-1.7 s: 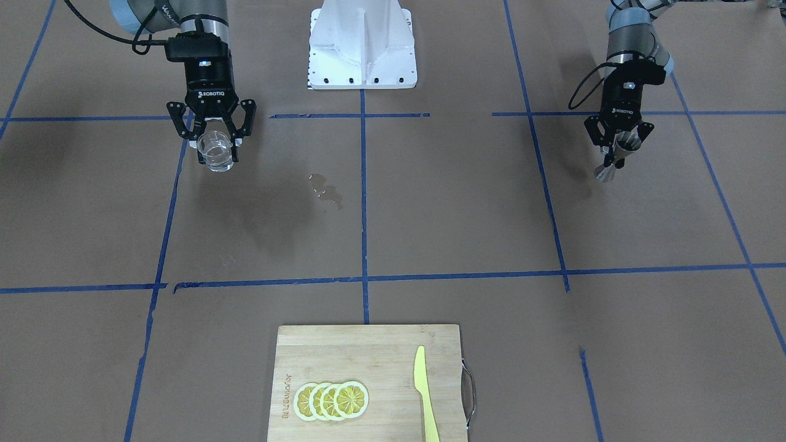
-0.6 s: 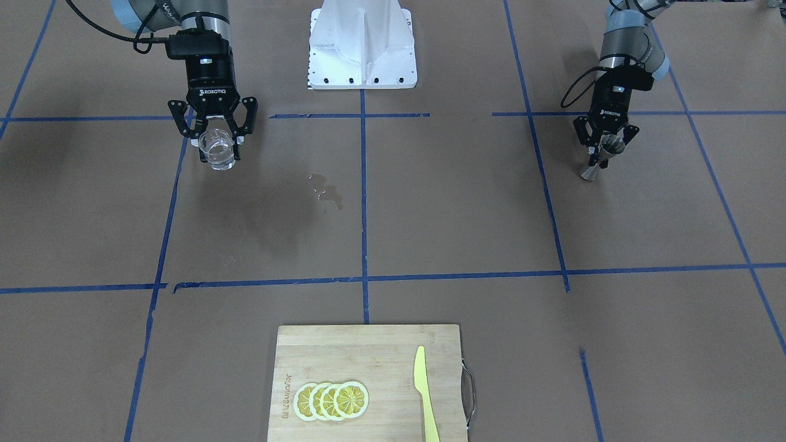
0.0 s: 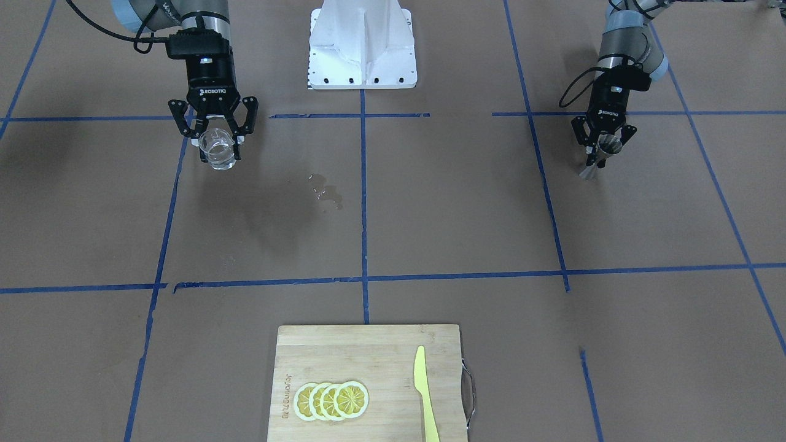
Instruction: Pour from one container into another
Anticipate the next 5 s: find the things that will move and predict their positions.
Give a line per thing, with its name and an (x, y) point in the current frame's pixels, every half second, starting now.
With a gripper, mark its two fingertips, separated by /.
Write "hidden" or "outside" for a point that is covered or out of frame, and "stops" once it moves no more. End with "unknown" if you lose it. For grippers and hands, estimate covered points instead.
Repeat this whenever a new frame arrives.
robot's left gripper: (600, 169)/(590, 167) (609, 168)/(581, 163) (616, 166)/(576, 158) (618, 163)/(578, 155) (617, 158)/(577, 150) (622, 150)/(582, 141) (644, 142)/(604, 133) (690, 142)/(652, 132) (746, 156)/(703, 148) outside/(738, 224) outside

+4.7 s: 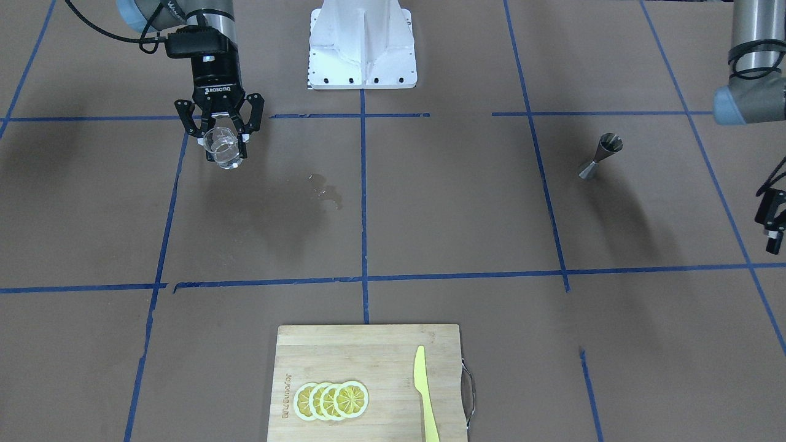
small clear glass cup: (224, 147) (203, 163) (183, 178) (165, 189) (154, 194) stops
robot's left gripper: outside/(771, 252) outside stops
robot's right gripper: (242, 160)/(214, 163) (228, 177)/(202, 180) (198, 191)/(173, 193) (178, 203)/(154, 203) (169, 208)/(145, 207) (168, 208)/(144, 208) (168, 208)/(145, 208) (176, 204)/(140, 205) (178, 197)/(135, 198) (157, 161)/(112, 165) (128, 160)/(78, 164)

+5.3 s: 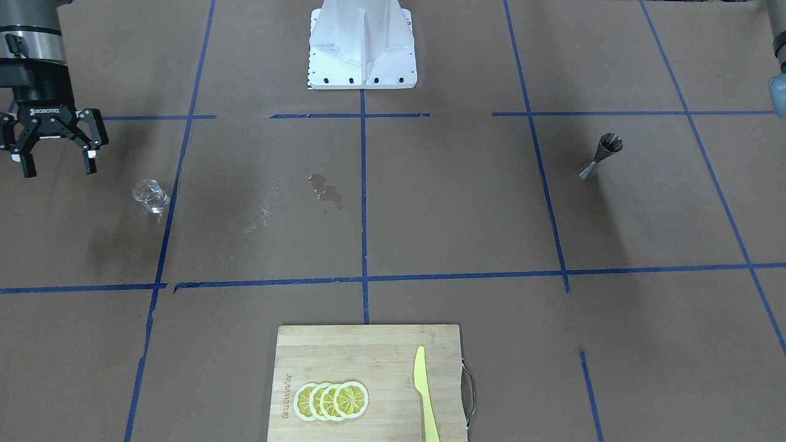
robot's right gripper: (92, 175)/(36, 179) outside outside outside outside outside outside outside outside outside outside

